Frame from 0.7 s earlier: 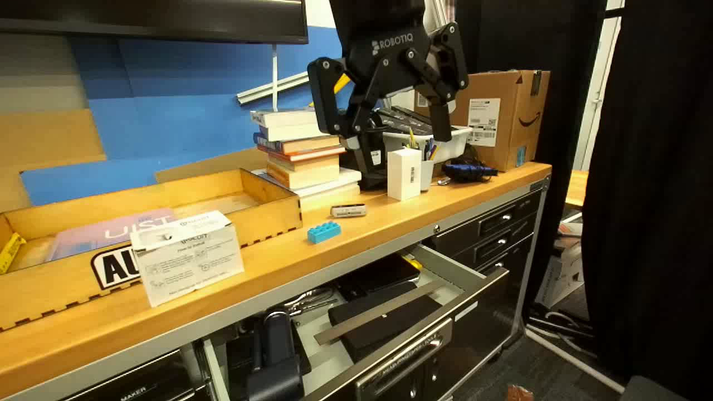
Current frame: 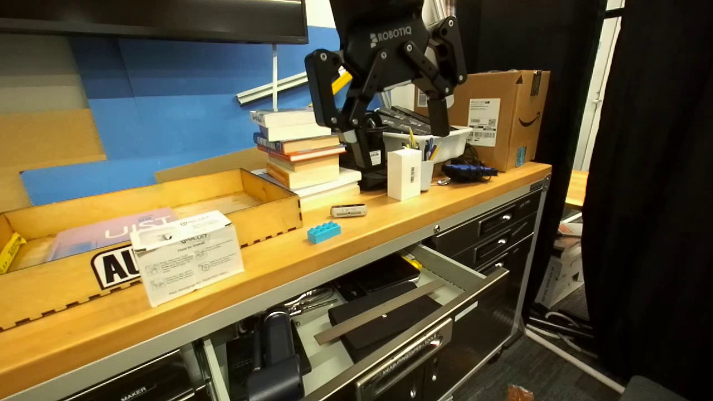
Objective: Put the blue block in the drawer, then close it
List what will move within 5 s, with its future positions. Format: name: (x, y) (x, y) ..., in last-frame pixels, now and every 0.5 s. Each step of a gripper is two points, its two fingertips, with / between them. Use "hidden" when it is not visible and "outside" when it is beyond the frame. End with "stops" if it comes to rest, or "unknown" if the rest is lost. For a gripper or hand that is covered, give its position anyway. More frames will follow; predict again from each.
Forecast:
blue toy block: (324, 232) (324, 232) (324, 232) (324, 232) (324, 232) (324, 232) (324, 232) (335, 241) (348, 252) (364, 281) (380, 324)
gripper: (438, 134)/(369, 162) (438, 134)/(369, 162) (418, 151)/(352, 174) (364, 209)/(312, 222) (336, 218)/(290, 226) (333, 216)/(291, 222) (347, 217)/(307, 223) (342, 230)/(312, 236) (348, 237)/(331, 241) (376, 266)/(358, 271) (387, 288)/(352, 298)

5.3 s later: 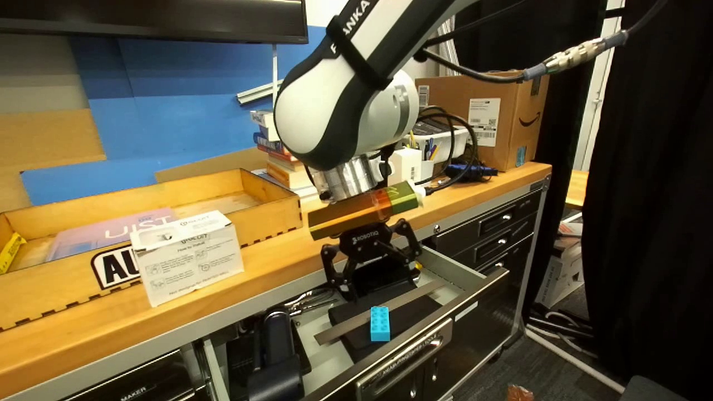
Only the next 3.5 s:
black drawer with metal handle: (359, 330) (359, 330) (359, 330) (353, 326) (334, 313) (321, 303) stops
gripper: (409, 283)/(359, 300) (462, 309)/(407, 337) (474, 361)/(419, 396) (422, 388)/outside (357, 359)/(306, 381) (319, 341)/(272, 358) (319, 334)/(270, 351) (359, 289)/(297, 311)

